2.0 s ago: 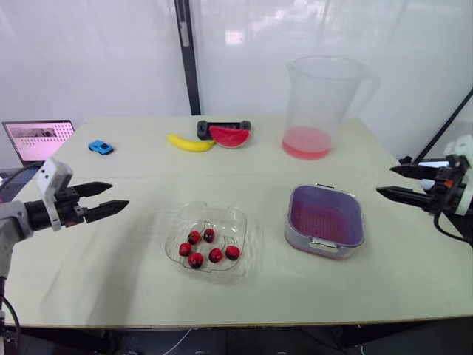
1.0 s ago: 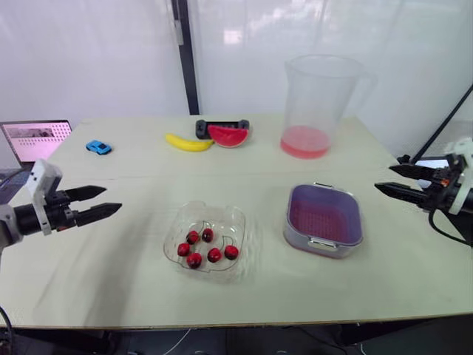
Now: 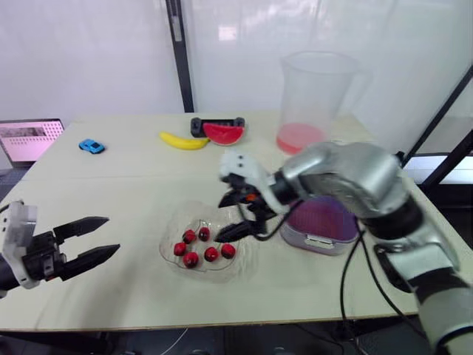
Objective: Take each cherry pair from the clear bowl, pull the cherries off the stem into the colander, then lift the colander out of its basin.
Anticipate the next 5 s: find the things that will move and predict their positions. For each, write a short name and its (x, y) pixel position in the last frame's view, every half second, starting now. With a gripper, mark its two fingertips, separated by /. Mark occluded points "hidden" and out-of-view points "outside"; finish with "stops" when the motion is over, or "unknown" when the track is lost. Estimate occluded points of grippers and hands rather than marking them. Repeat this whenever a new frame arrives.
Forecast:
red cherry: (204, 234) (202, 234) (203, 234) (203, 234) (205, 218) (197, 181) (191, 167) (191, 166) (191, 165) (193, 163) (194, 161)
red cherry: (189, 237) (187, 237) (188, 236) (188, 238) (190, 225) (182, 188) (177, 175) (176, 176) (176, 176) (178, 175) (181, 173)
green forked cherry stem: (201, 224) (200, 224) (199, 224) (199, 224) (197, 209) (186, 172) (181, 157) (182, 156) (183, 156) (183, 153) (184, 151)
left gripper: (109, 219)/(120, 246) (112, 218)/(123, 247) (114, 220)/(125, 251) (113, 213)/(125, 244) (117, 203)/(130, 231) (142, 174)/(154, 193) (173, 149)/(186, 159) (180, 147)/(187, 153) (185, 144)/(188, 146) (185, 140)/(187, 142) (184, 135)/(186, 137)
right gripper: (218, 206)/(214, 240) (192, 225)/(187, 242) (201, 228)/(196, 238) (203, 230)/(198, 239) (205, 214)/(202, 223) (198, 179)/(196, 187) (192, 165)/(188, 173) (192, 164)/(188, 172) (193, 162)/(189, 172) (198, 161)/(195, 179) (204, 160)/(201, 187)

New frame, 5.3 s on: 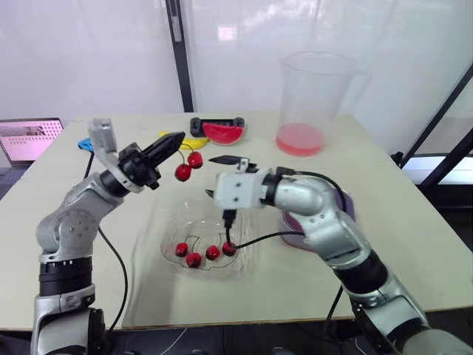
red cherry: (195, 160) (203, 182) (211, 189) (243, 193) (281, 196) (319, 199) (315, 210) hidden hidden hidden hidden
red cherry: (183, 172) (188, 191) (195, 198) (195, 198) (195, 197) (194, 197) (192, 206) (199, 203) (201, 200) (202, 199) (205, 204)
green forked cherry stem: (184, 149) (193, 169) (200, 176) (202, 177) (201, 177) (201, 177) (199, 186) (205, 183) stops
left gripper: (183, 132)/(186, 135) (195, 152)/(197, 154) (205, 159)/(207, 162) (205, 160)/(207, 163) (204, 160)/(206, 163) (203, 160)/(205, 163) (201, 169)/(204, 172) (208, 166)/(210, 168) (210, 162)/(212, 165) stops
right gripper: (208, 160)/(205, 191) (222, 162)/(215, 188) (213, 179)/(202, 200) (241, 186)/(230, 204) (280, 189)/(271, 206) (318, 193)/(311, 208) (325, 196)/(320, 221) (252, 187)/(245, 216) (209, 184)/(192, 208) (201, 192)/(185, 206) (204, 198)/(190, 210)

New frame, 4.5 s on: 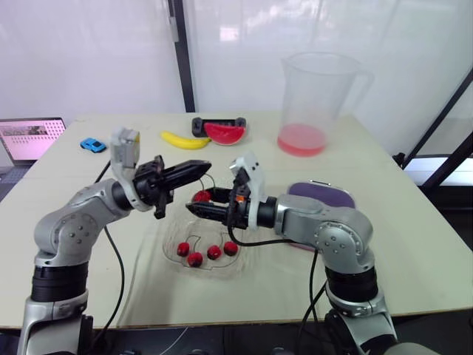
red cherry: (202, 199) (205, 204) (221, 203) (277, 197) (325, 207) (314, 234) hidden hidden hidden hidden hidden
green forked cherry stem: (207, 180) (207, 180) (208, 180) (207, 183) (205, 190) (205, 195) (169, 200) (126, 243) (112, 258) (110, 259) (104, 262)
left gripper: (209, 162)/(211, 164) (210, 161)/(212, 163) (210, 160)/(212, 162) (209, 163)/(211, 165) (207, 171)/(210, 173) (208, 176)/(211, 178) (171, 180)/(173, 183) (121, 226)/(123, 228) (93, 211)/(105, 218) (88, 178)/(109, 195) (116, 191)/(127, 223)
right gripper: (201, 192)/(185, 206) (204, 198)/(190, 210) (219, 198)/(207, 210) (275, 192)/(265, 206) (328, 190)/(320, 210) (325, 190)/(320, 219) (261, 166)/(276, 198) (255, 169)/(268, 202) (257, 170)/(267, 203) (255, 169)/(259, 203) (223, 175)/(222, 210)

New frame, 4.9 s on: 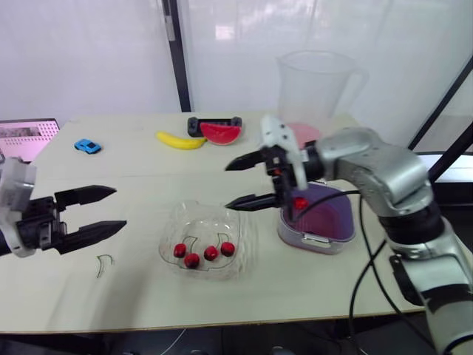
red cherry: (191, 260) (191, 260) (190, 260) (189, 260) (200, 223) (203, 195) (201, 204) (204, 203) (214, 204) (225, 205) (230, 205)
red cherry: (180, 251) (179, 251) (179, 251) (178, 251) (187, 214) (187, 191) (184, 206) (186, 206) (194, 207) (202, 208) (207, 207)
green forked cherry stem: (191, 241) hidden hidden hidden (196, 202) (195, 178) (192, 191) (193, 192) (201, 193) (208, 194) (214, 194)
left gripper: (117, 190)/(127, 222) (113, 195)/(125, 226) (109, 201)/(123, 230) (105, 206)/(121, 234) (121, 189)/(136, 214) (158, 171)/(171, 191) (193, 173)/(204, 189) (199, 183)/(202, 186) (206, 183)/(208, 186) (213, 184)/(215, 186) (219, 183)/(221, 186)
right gripper: (225, 169)/(224, 206) (214, 197)/(213, 225) (203, 225)/(201, 245) (192, 253)/(190, 265) (201, 217)/(200, 225) (206, 192)/(203, 199) (204, 201)/(201, 208) (208, 199)/(205, 207) (222, 195)/(222, 210) (237, 190)/(239, 213) (223, 192)/(222, 215)

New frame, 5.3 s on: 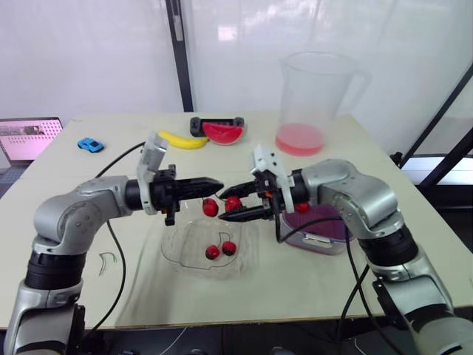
red cherry: (233, 205) (234, 204) (279, 206) (323, 209) (325, 209) (315, 209) (308, 208) stops
red cherry: (210, 207) (211, 207) (209, 205) (208, 203) (211, 199) (215, 194) (220, 192) (229, 197) (237, 202) (283, 197) (328, 194)
green forked cherry stem: (216, 194) (217, 194) (216, 192) (215, 191) (219, 187) (223, 183) (227, 180) (225, 181) (224, 182) (215, 185) (203, 189)
left gripper: (222, 183)/(224, 186) (222, 183)/(225, 186) (220, 181)/(222, 183) (218, 179)/(220, 181) (220, 174)/(223, 177) (224, 170)/(227, 172) (227, 166)/(230, 168) (227, 166)/(229, 169) (226, 167)/(228, 169) (217, 170)/(219, 172) (204, 175)/(206, 177)
right gripper: (220, 197)/(218, 217) (223, 199)/(222, 212) (270, 201)/(267, 214) (316, 202)/(312, 215) (291, 195)/(285, 212) (248, 185)/(241, 208) (216, 178)/(208, 205) (224, 187)/(218, 209) (232, 196)/(228, 212) (280, 191)/(275, 206) (321, 181)/(315, 199)

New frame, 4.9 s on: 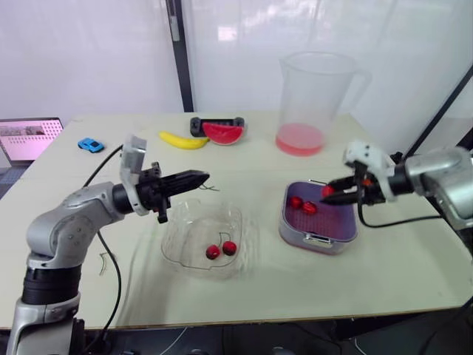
red cherry: (328, 192) (325, 203) (323, 214) (323, 215) (324, 214) (323, 213) (318, 210) hidden hidden hidden hidden
red cherry: (213, 252) (214, 252) (215, 252) (215, 252) (215, 252) (215, 252) (211, 253) (211, 252) (201, 253) (192, 254) (184, 255)
red cherry: (229, 248) (230, 248) (232, 248) (232, 248) (232, 248) (232, 248) (228, 248) (228, 248) (218, 246) (208, 245) (200, 243)
green forked cherry stem: (206, 187) (188, 197) (170, 206) (133, 234) (114, 251) (111, 249) (104, 253) stops
left gripper: (208, 173)/(210, 175) (188, 182)/(190, 185) (169, 192)/(171, 194) (135, 218)/(137, 220) (105, 229)/(123, 229) (85, 186)/(109, 203) (85, 196)/(102, 226) (93, 214)/(108, 246) (101, 210)/(116, 241) (109, 206)/(123, 237) (116, 203)/(129, 233)
right gripper: (327, 184)/(319, 200) (299, 171)/(299, 193) (272, 157)/(278, 186) (261, 160)/(268, 190) (255, 167)/(261, 196) (256, 177)/(264, 209) (197, 193)/(200, 230) (204, 233)/(206, 261) (198, 234)/(202, 258) (192, 235)/(198, 254) (188, 236)/(194, 251)

